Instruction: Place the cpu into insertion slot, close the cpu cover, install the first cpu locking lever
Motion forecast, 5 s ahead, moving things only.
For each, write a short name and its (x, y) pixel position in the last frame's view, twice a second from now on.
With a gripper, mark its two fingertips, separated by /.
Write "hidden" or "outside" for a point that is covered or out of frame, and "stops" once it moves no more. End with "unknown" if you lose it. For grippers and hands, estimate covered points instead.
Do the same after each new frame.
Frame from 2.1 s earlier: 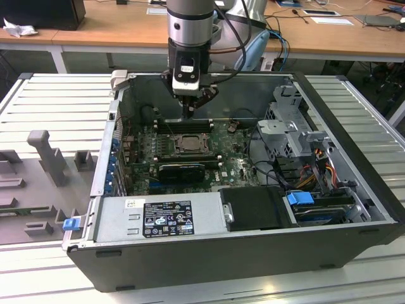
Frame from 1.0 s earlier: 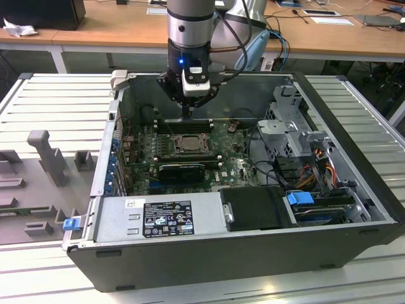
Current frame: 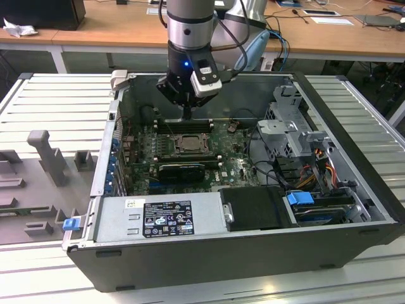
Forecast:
metal CPU locking lever: (170, 129) (170, 129) (170, 129) (170, 129) (170, 129) (170, 129) (170, 129) (170, 129) (170, 129) (176, 127) (185, 129)
gripper: (188, 118)/(187, 118) (187, 118)/(187, 118) (184, 119)/(184, 119) (173, 121)/(173, 121) (164, 121)/(164, 121) (156, 121)/(156, 121) (156, 120)/(156, 120) (156, 119)/(156, 119) (158, 118)/(158, 118) (173, 118)/(172, 118) (182, 118)/(181, 118)

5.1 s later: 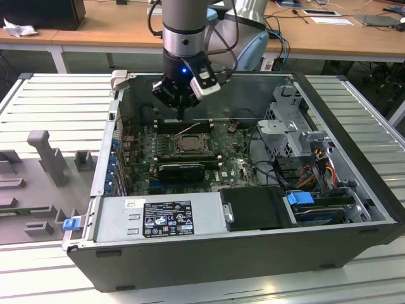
gripper: (183, 117)/(183, 117) (185, 117)/(185, 117) (186, 120)/(186, 120) (188, 124)/(188, 124) (189, 124)/(189, 124) (190, 124)/(190, 124) (194, 125)/(193, 125) (195, 128)/(195, 128) stops

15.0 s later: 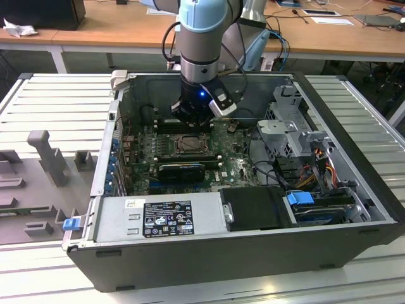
gripper: (196, 131)/(196, 131) (196, 132)/(196, 132) (196, 132)/(196, 132) (196, 132)/(196, 132) (196, 128)/(196, 128) (196, 128)/(196, 128) (197, 129)/(196, 129) (197, 130)/(197, 130) (197, 128)/(197, 128) (198, 121)/(197, 121) (198, 125)/(198, 125)

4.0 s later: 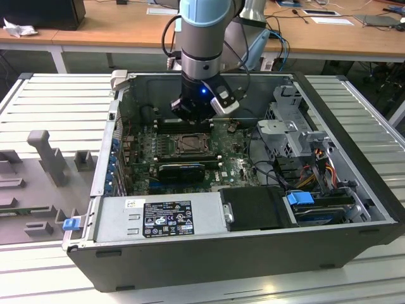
gripper: (197, 128)/(197, 128) (198, 121)/(197, 121) (198, 125)/(198, 125) (198, 130)/(198, 130) (196, 134)/(196, 134) (196, 138)/(196, 138) (197, 144)/(196, 144) (190, 145)/(190, 145) (182, 148)/(182, 148) (181, 151)/(181, 151) (180, 153)/(180, 153)

